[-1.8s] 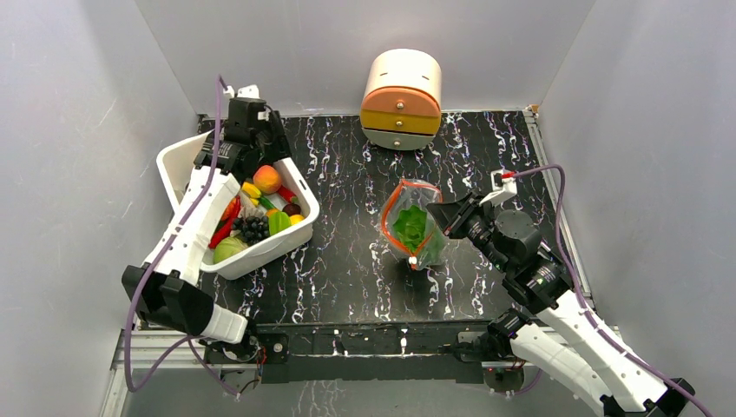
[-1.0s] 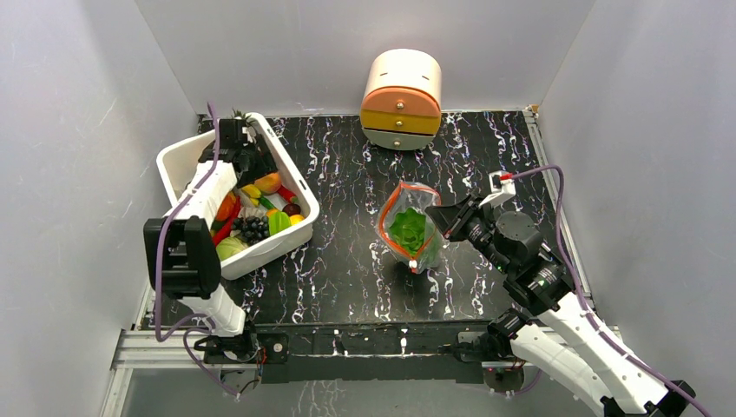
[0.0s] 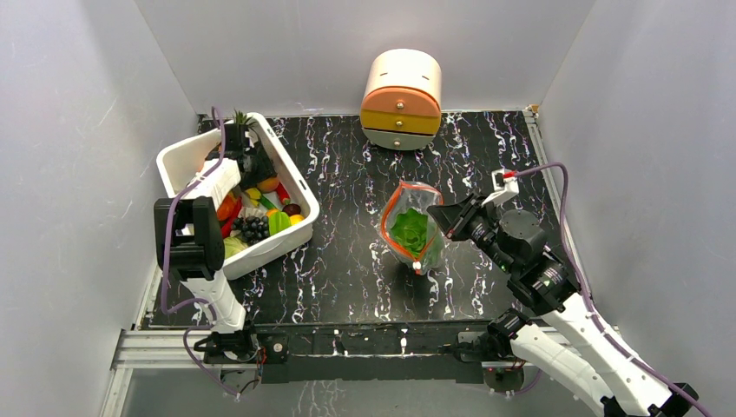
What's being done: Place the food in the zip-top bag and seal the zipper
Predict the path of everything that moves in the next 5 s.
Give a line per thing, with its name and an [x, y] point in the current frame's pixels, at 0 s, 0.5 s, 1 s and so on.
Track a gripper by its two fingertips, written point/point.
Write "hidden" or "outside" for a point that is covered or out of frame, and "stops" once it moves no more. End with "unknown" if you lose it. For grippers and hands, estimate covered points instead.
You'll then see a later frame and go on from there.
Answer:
clear zip-top bag with orange zipper: [412, 226] [418, 228] [414, 229] [409, 226] [404, 223] [400, 223] stops
peach: [266, 180] [265, 174] [269, 163] [299, 160] [349, 181] [381, 200] [387, 205] [385, 203] [388, 205] [396, 198] [394, 199]
robot's left gripper: [260, 183]/[274, 176] [256, 177]/[270, 168] [259, 170]/[274, 161] [292, 166]/[305, 161] [345, 186]/[353, 186] [376, 207]/[385, 209] [373, 204]/[385, 206] [374, 205]/[388, 207] [380, 206]/[394, 209] [385, 197]/[399, 199] [379, 200]/[394, 202]
robot's right gripper: [429, 207]/[429, 207] [434, 210]/[434, 210] [432, 210]/[432, 210] [419, 207]/[419, 207] [412, 201]/[412, 201] [411, 204]/[411, 204] [408, 205]/[408, 205] [406, 204]/[406, 204] [406, 207]/[406, 207] [405, 210]/[405, 210] [404, 212]/[404, 212]

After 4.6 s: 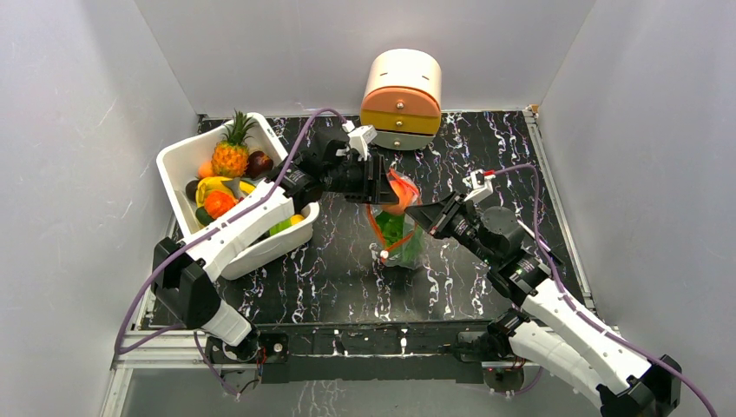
clear zip-top bag with orange zipper: [397, 221] [397, 225] [399, 226] [402, 226] [398, 229] [397, 230] [395, 233] [395, 230] [399, 222] [406, 222] [399, 205]
peach: [397, 197] [393, 199] [391, 206] [389, 212] [383, 217] [382, 222] [380, 229] [380, 225] [381, 215] [387, 215] [396, 192]
green lettuce: [398, 235] [398, 238] [403, 240] [408, 241] [403, 246] [402, 244] [401, 242] [404, 241] [407, 235] [416, 237] [398, 223]
robot's left gripper: [384, 198]/[398, 200] [381, 200]/[396, 202] [378, 197]/[399, 200] [356, 184]/[378, 188] [368, 189]/[385, 194] [372, 194]/[373, 194] [371, 184]/[391, 191] [356, 199]/[374, 204] [357, 227]/[375, 225] [377, 235]/[379, 235] [391, 194]/[391, 194]

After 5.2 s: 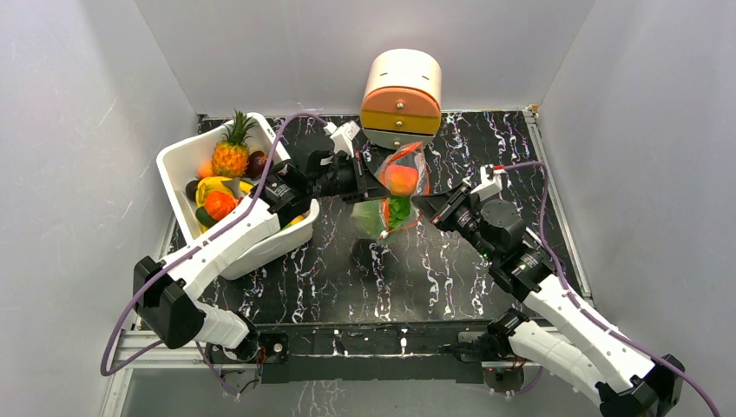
clear zip-top bag with orange zipper: [393, 195] [395, 215] [403, 216] [407, 218] stops
peach: [400, 180] [392, 203] [398, 209] [404, 213] [404, 213] [407, 215] stops
green lettuce: [385, 214] [386, 232] [400, 230] [404, 233] [405, 234] stops
robot's left gripper: [391, 194]/[391, 194] [392, 209]/[392, 209] [382, 212]/[388, 213] [354, 185]/[374, 188] [291, 168]/[314, 165] [254, 198]/[285, 188] [223, 210]/[248, 194] [214, 209]/[232, 193] [209, 214]/[228, 195] [212, 219]/[230, 200] [218, 215]/[231, 201]
robot's right gripper: [413, 198]/[413, 198] [418, 205]/[418, 205] [424, 208]/[424, 208] [424, 209]/[424, 209] [424, 211]/[424, 211] stops

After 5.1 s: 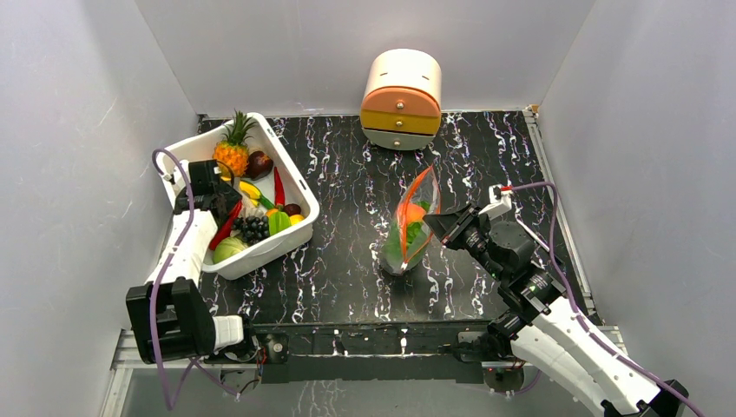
clear zip-top bag with orange zipper: [408, 223] [409, 224] [405, 223] [398, 221] stops
peach: [411, 217] [412, 218] [407, 217] [397, 216] [390, 219] [389, 219] [389, 219] stops
small orange pumpkin: hidden [236, 179] [277, 165] [355, 176] [391, 195] [390, 200] [388, 201] [393, 200] [399, 198] stops
robot's left gripper: [219, 213]/[231, 200] [229, 194]/[241, 182] [274, 175]/[286, 168] [355, 184]/[363, 185] [387, 202]/[395, 206] [379, 207]/[389, 212] [376, 208]/[387, 212] [382, 203]/[393, 207] [379, 199]/[398, 205] [369, 184]/[390, 191] [309, 173]/[344, 172]
robot's right gripper: [425, 217]/[425, 217] [424, 218]/[424, 218] [418, 216]/[418, 216] [408, 215]/[408, 215] stops

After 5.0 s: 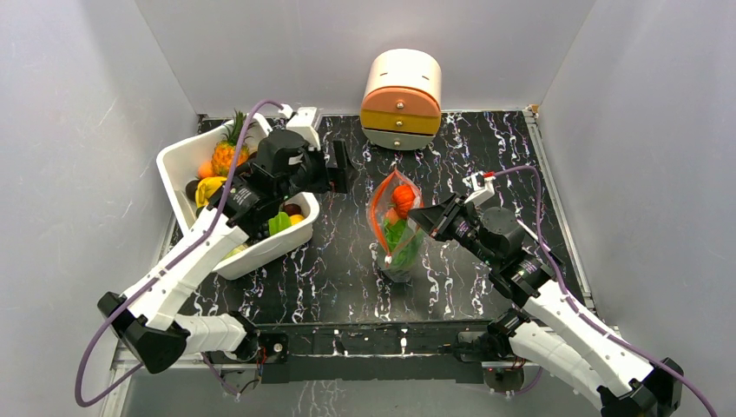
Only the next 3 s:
robot's left gripper: [325, 170]/[358, 172] [255, 196]/[285, 181] [224, 220]/[248, 198] [232, 226]/[253, 204] [226, 230]/[245, 211] [237, 236]/[256, 220] [243, 231]/[252, 224]

